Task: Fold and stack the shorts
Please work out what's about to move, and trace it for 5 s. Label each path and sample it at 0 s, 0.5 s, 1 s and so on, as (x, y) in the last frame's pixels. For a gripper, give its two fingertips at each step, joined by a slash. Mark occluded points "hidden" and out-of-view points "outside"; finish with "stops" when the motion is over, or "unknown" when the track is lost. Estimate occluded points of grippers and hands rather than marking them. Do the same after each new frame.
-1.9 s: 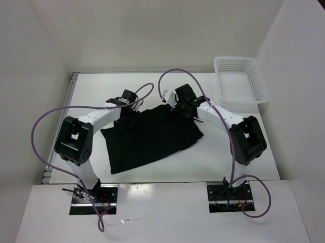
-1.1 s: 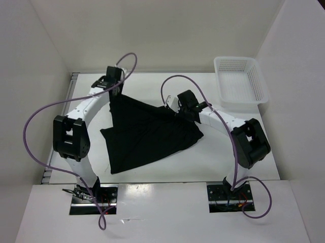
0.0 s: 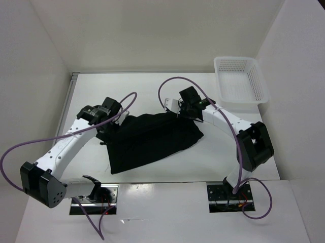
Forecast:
black shorts: (148, 140) (150, 142) (149, 143) (149, 143) (149, 143) (149, 143) (151, 138) (147, 121) stops
robot's left gripper: (107, 142)/(107, 142) (114, 158)/(114, 158) (111, 159)/(116, 163) (103, 125)/(109, 127) (108, 124)/(115, 124) (109, 136)/(116, 135) (111, 133)/(111, 133) (110, 102)/(115, 102) (105, 113)/(112, 114) (109, 131)/(116, 131) (109, 138)/(116, 139)
robot's right gripper: (190, 112)/(190, 112) (197, 130)/(197, 130) (201, 141)/(199, 131) (191, 133)/(190, 120) (191, 139)/(191, 126) (192, 143)/(192, 131) (193, 144)/(192, 132) (182, 128)/(183, 115) (183, 125)/(186, 113) (197, 132)/(198, 120) (200, 129)/(200, 117)

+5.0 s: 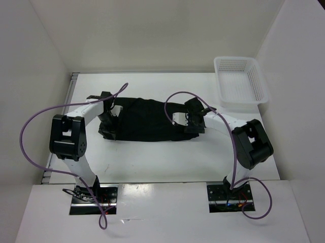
robot's left gripper: (109, 138)/(116, 139) (109, 135)/(116, 136) (109, 132)/(116, 133) (108, 134)/(114, 133) (109, 137)/(115, 137) (110, 138)/(115, 137) (114, 135)/(114, 135) (113, 130)/(113, 130) (112, 124)/(112, 124) (99, 105)/(99, 105) (98, 135)/(98, 135)
robot's right gripper: (200, 129)/(200, 117) (200, 127)/(200, 116) (199, 127)/(200, 115) (200, 127)/(200, 116) (200, 127)/(200, 116) (200, 127)/(200, 116) (200, 126)/(200, 116) (200, 123)/(201, 118) (200, 120)/(200, 120) (197, 107)/(197, 107) (197, 135)/(197, 135)

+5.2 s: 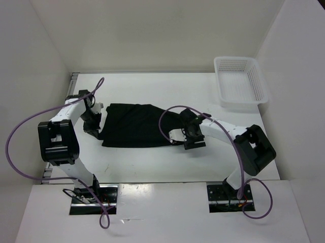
black shorts: (143, 127) (143, 127) (143, 127) (143, 127) (144, 126) (145, 125) (145, 125) (145, 125) (145, 124) (145, 124) (148, 122)
robot's left gripper: (98, 138)/(98, 138) (97, 135)/(101, 134) (101, 118)/(106, 118) (106, 108)/(113, 107) (109, 107)/(109, 107) (104, 106)/(108, 106) (101, 104)/(107, 104) (102, 111)/(108, 111) (117, 113)/(123, 113) (150, 116)/(155, 119) (156, 119)/(161, 121)
robot's right gripper: (200, 144)/(197, 131) (187, 115)/(196, 102) (195, 129)/(207, 129) (186, 134)/(197, 134) (190, 132)/(193, 133) (189, 129)/(197, 129) (187, 132)/(197, 133) (188, 133)/(195, 134) (190, 133)/(193, 134) (191, 128)/(193, 128) (192, 119)/(194, 119)

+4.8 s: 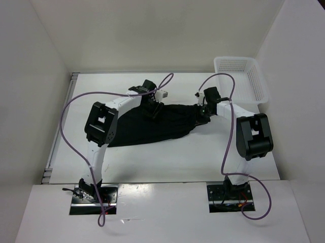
black shorts: (146, 124) (153, 120) (170, 112) (178, 107) (170, 111) (167, 113) (164, 113) stops
robot's left gripper: (154, 120)/(159, 122) (155, 113)/(160, 116) (135, 114)/(142, 117) (140, 118)/(147, 120) (144, 116)/(147, 117) (145, 116)/(146, 116) (146, 116)/(146, 116) (131, 111)/(139, 113) (119, 104)/(129, 106) (132, 114)/(140, 116) (136, 120)/(140, 121)
robot's right gripper: (191, 125)/(193, 125) (195, 111)/(196, 111) (210, 102)/(212, 102) (215, 94)/(217, 93) (185, 97)/(186, 96) (167, 104)/(168, 102) (156, 107)/(158, 106) (142, 113)/(147, 106) (137, 118)/(139, 114) (155, 119)/(160, 113) (153, 123)/(159, 117)

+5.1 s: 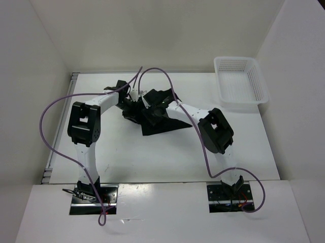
black shorts: (162, 113) (162, 113) (162, 113) (160, 113) (158, 114) (157, 114) (157, 114) (157, 114) stops
robot's left gripper: (137, 122)/(140, 123) (139, 123)/(140, 123) (140, 122)/(140, 122) (141, 122)/(141, 122) (134, 123)/(141, 123) (125, 117)/(136, 118) (131, 95)/(143, 98) (138, 106)/(143, 107) (137, 103)/(140, 103) (130, 100)/(142, 102) (108, 78)/(124, 81)
robot's right gripper: (153, 123)/(159, 117) (159, 120)/(159, 120) (149, 113)/(149, 113) (143, 113)/(143, 113) (139, 120)/(141, 118) (134, 117)/(138, 111) (172, 108)/(181, 104) (177, 127)/(185, 124) (177, 128)/(177, 128) (173, 123)/(183, 118) (199, 85)/(216, 78)

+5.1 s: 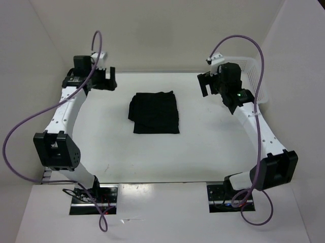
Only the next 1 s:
robot's left gripper: (101, 83)/(117, 85) (77, 102)/(94, 101) (76, 102)/(93, 101)
robot's right gripper: (203, 86)/(220, 79) (211, 101)/(228, 95) (211, 104)/(228, 98)

